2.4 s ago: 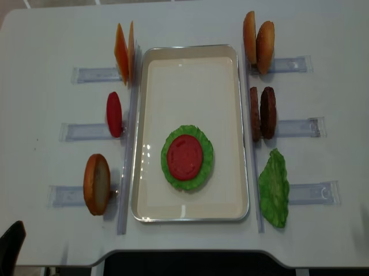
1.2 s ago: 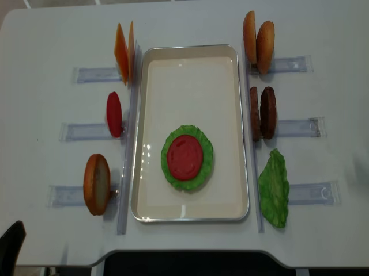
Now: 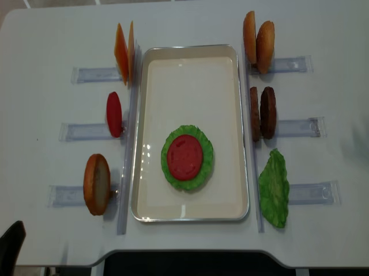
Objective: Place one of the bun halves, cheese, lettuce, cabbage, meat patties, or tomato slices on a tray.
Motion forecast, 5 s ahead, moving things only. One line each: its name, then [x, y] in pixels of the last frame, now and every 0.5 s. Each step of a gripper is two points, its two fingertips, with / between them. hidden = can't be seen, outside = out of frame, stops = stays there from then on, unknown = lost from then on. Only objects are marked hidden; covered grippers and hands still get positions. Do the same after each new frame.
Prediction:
right gripper: outside outside [359, 72]/[368, 74] [324, 77]/[352, 79] [291, 76]/[322, 78] [274, 78]/[305, 79] [257, 79]/[287, 81] [246, 85]/[275, 86] [243, 95]/[271, 95] [239, 105]/[267, 105] [240, 110]/[263, 110]

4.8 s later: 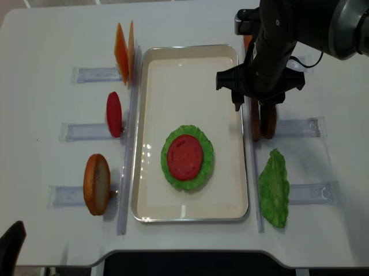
brown meat patty: [255, 114] [256, 114] [256, 114] [257, 114] [256, 110] [253, 99] [208, 107] [169, 137] [164, 141] [170, 147] [174, 148]
right gripper: [237, 110]/[264, 110] [244, 109]/[262, 109] [251, 108]/[260, 108] [253, 106]/[260, 106] [253, 100]/[260, 100] [250, 88]/[257, 88] [205, 99]/[212, 99] [169, 130]/[175, 131] [165, 134]/[171, 136] [171, 139]/[176, 142] [175, 141]/[181, 144]

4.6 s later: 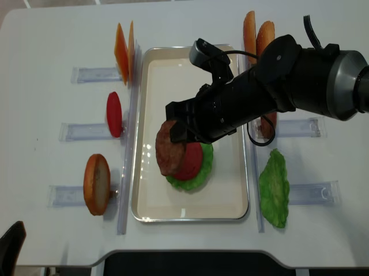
brown meat patty: [171, 148] [175, 148] [179, 149] [180, 149] [184, 153] [185, 155] stops
right gripper: [172, 140]/[178, 143] [176, 141]/[182, 144] [180, 142]/[186, 145] [180, 142]/[188, 146] [174, 140]/[197, 149] [181, 126]/[208, 132] [190, 109]/[219, 111] [211, 93]/[241, 91] [259, 79]/[292, 76] [307, 64]/[342, 62] [329, 64]/[363, 63]

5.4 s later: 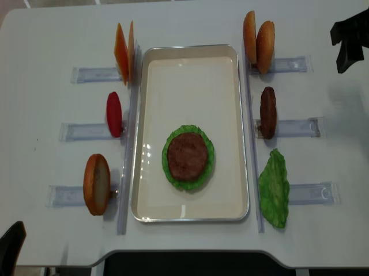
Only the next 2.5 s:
left gripper: [20, 222]/[0, 224] [20, 222]/[0, 224] [18, 222]/[0, 224] [15, 221]/[0, 224] [10, 221]/[0, 223] [8, 221]/[0, 223]

